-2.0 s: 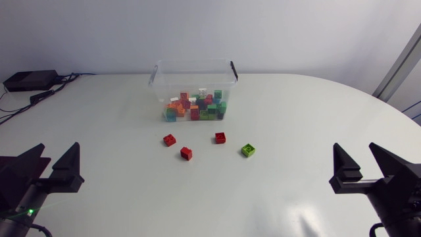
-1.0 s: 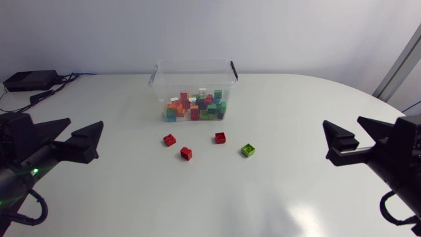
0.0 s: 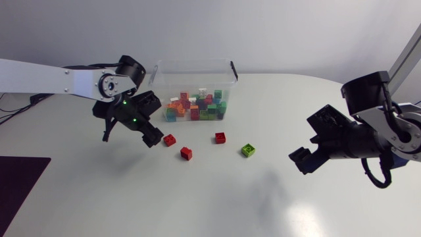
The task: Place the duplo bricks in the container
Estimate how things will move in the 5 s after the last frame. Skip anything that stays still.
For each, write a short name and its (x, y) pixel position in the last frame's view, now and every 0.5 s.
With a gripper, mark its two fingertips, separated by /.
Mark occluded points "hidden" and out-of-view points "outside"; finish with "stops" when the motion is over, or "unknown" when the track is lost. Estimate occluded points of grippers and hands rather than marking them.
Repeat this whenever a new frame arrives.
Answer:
red duplo brick: (170, 140) (170, 140) (170, 140) (170, 139) (168, 128) (172, 105) (176, 81) (174, 84) (171, 93) stops
lime green duplo brick: (248, 150) (248, 150) (248, 150) (248, 150) (248, 150) hidden hidden hidden (218, 83) hidden hidden
robot's left gripper: (145, 129)/(159, 145) (162, 135)/(173, 149) (168, 139)/(175, 147) (168, 142)/(173, 147) (166, 126)/(170, 132) (169, 97)/(175, 102) (171, 71)/(178, 74) (168, 55)/(181, 58) (154, 54)/(176, 67) (162, 114)/(177, 134) (170, 130)/(178, 157)
robot's right gripper: (287, 161)/(310, 144) (272, 161)/(291, 144) (266, 160)/(285, 143) (263, 160)/(280, 144) (246, 159)/(261, 145) (241, 158)/(252, 148) (248, 152)/(254, 147) (236, 124)/(242, 118) (219, 87)/(226, 82) (211, 76)/(219, 73) (205, 66)/(215, 63)

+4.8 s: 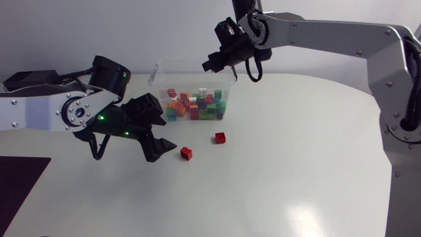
red duplo brick: (186, 153) (186, 153) (186, 153) (186, 153) (186, 154) (182, 123) (178, 84) (174, 67) (175, 57) (175, 75) (173, 100)
red duplo brick: (220, 138) (220, 138) (220, 138) (220, 138) (220, 138) (220, 138) (220, 138) (221, 138) (227, 124) (230, 103) (222, 83)
robot's left gripper: (166, 126)/(176, 151) (177, 139)/(178, 167) (185, 139)/(179, 164) (190, 143)/(183, 164) (184, 155)/(182, 161) (182, 124)/(182, 131) (175, 84)/(178, 90) (169, 72)/(174, 76) (174, 65)/(179, 68) (165, 56)/(180, 63) (145, 47)/(171, 58)
robot's right gripper: (209, 69)/(216, 66) (201, 72)/(220, 63) (210, 94)/(233, 80) (217, 127)/(238, 111) (222, 145)/(242, 132) (210, 144)/(232, 137) (213, 139)/(230, 135) (217, 141)/(226, 139) (223, 131)/(231, 129) (224, 107)/(233, 106) (216, 77)/(225, 76)

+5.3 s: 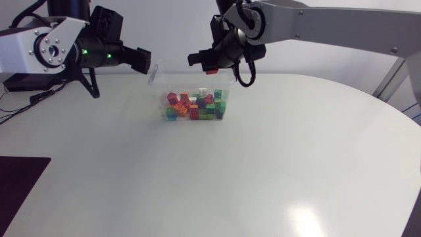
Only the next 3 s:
red duplo brick: (211, 69) (202, 87) (193, 104) (200, 108) stops
robot's left gripper: (124, 51)/(152, 62) (108, 66)/(139, 78) (95, 76)/(130, 90) (70, 88)/(108, 102) (53, 108)/(94, 121) (42, 113)/(85, 125) (36, 121)/(80, 130)
robot's right gripper: (204, 71)/(214, 69) (202, 66)/(210, 65) (185, 66)/(204, 61) (222, 40)/(250, 34) (286, 49)/(322, 43) (329, 84)/(371, 77) (338, 111)/(383, 103)

